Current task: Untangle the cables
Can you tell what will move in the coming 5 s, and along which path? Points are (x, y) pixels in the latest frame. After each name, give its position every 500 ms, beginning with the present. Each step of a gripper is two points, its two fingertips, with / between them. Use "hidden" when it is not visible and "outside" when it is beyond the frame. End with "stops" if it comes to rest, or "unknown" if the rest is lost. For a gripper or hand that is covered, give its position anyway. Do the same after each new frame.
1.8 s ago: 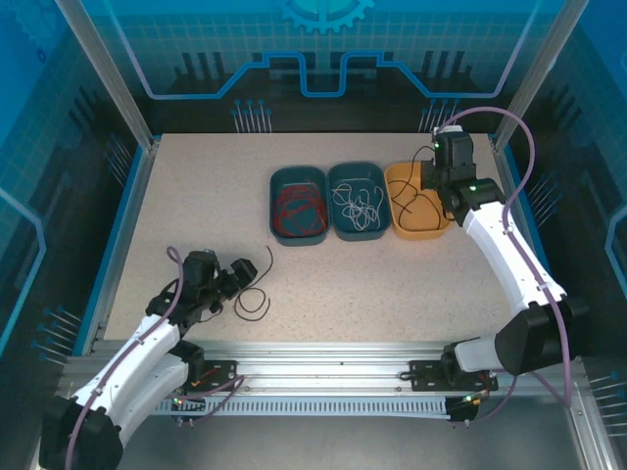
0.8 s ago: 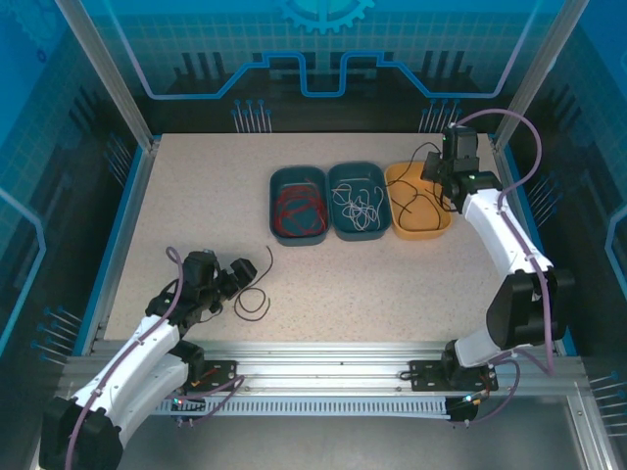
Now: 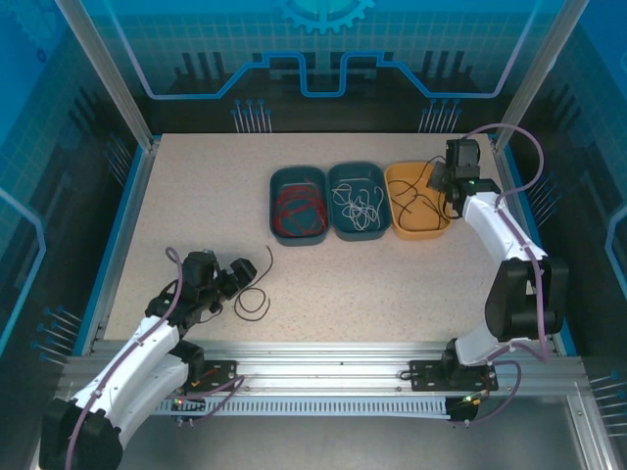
black cable: (419, 188) (417, 196) (416, 197) stops
robot's left gripper: (227, 291)/(251, 270) (227, 291)/(251, 271) (227, 291)/(251, 271) (227, 291)/(251, 271) (227, 290)/(251, 270) (227, 290)/(251, 270) (226, 292)/(249, 271) (217, 297)/(241, 274) (209, 307)/(231, 281) (205, 317)/(224, 289) (203, 319)/(222, 290)
robot's right gripper: (446, 176)/(447, 176) (439, 188)/(440, 188) (425, 191)/(426, 191) (427, 197)/(429, 196) (417, 194)/(430, 193) (415, 178)/(438, 177) (379, 187)/(416, 184) (310, 233)/(342, 218) (278, 279)/(293, 266) (262, 289)/(270, 282) (259, 293)/(264, 288)

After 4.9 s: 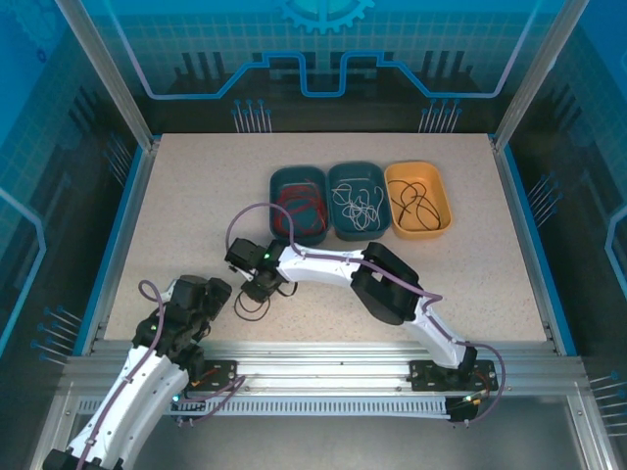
black cable: (255, 292) (254, 290) (259, 285) (261, 284) (260, 281) (257, 274) (255, 268) (255, 266) (255, 266) (255, 266) (258, 261)
robot's left gripper: (203, 319)/(222, 290) (203, 319)/(223, 290) (226, 307)/(241, 289) (237, 304)/(243, 296) (246, 299)/(246, 299) (237, 283)/(237, 283) (238, 266)/(238, 266) (241, 267)/(242, 267) (239, 269)/(239, 269) (227, 273)/(228, 273) (228, 288)/(232, 286)
robot's right gripper: (258, 294)/(263, 288) (263, 291)/(263, 290) (273, 282)/(273, 282) (272, 283)/(272, 282) (271, 283)/(272, 283) (271, 278)/(274, 275) (267, 256)/(277, 248) (249, 269)/(264, 255) (269, 261)/(272, 258) (297, 250)/(298, 249) (288, 237)/(289, 237)

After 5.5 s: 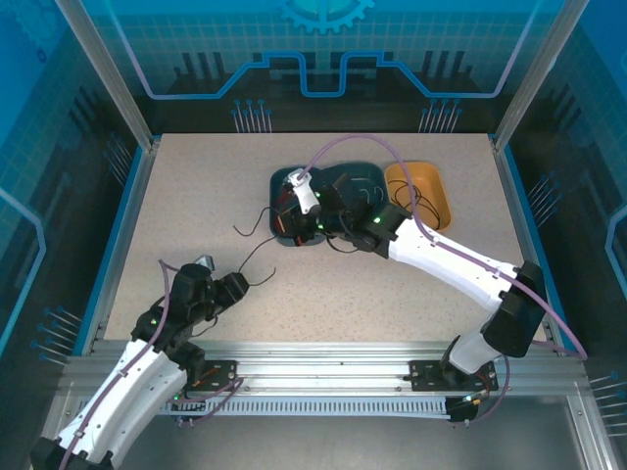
black cable: (258, 247) (270, 221) (356, 179) (405, 171) (415, 181) (414, 191) (412, 195) stops
robot's left gripper: (231, 291)/(244, 282) (223, 297)/(248, 279) (220, 296)/(246, 278) (219, 297)/(245, 279) (218, 297)/(244, 279) (218, 297)/(244, 279) (218, 297)/(244, 279) (218, 296)/(244, 278) (218, 296)/(244, 278) (213, 288)/(240, 271) (189, 257)/(223, 245)
robot's right gripper: (283, 219)/(283, 219) (308, 190)/(309, 189) (386, 152)/(387, 152) (439, 147)/(440, 147) (456, 151)/(457, 151) (447, 164)/(448, 163) (436, 179)/(437, 179) (425, 199)/(429, 197) (405, 213)/(425, 202) (404, 200)/(441, 189) (416, 230)/(452, 224)

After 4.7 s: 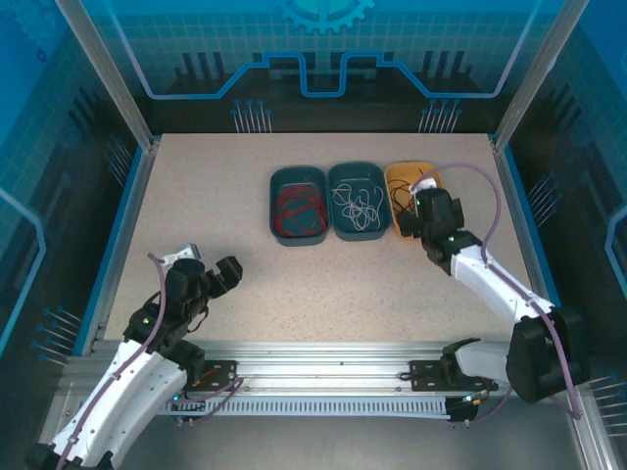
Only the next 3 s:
robot's left gripper: (203, 279)/(233, 263) (184, 251)/(220, 241) (180, 246)/(214, 237) (198, 229)/(231, 227) (207, 219)/(238, 219) stops
robot's right gripper: (410, 214)/(446, 205) (422, 229)/(458, 226) (421, 231)/(458, 229) (417, 226)/(453, 224) (412, 224)/(447, 221) (411, 215)/(444, 212) (401, 221)/(433, 215)

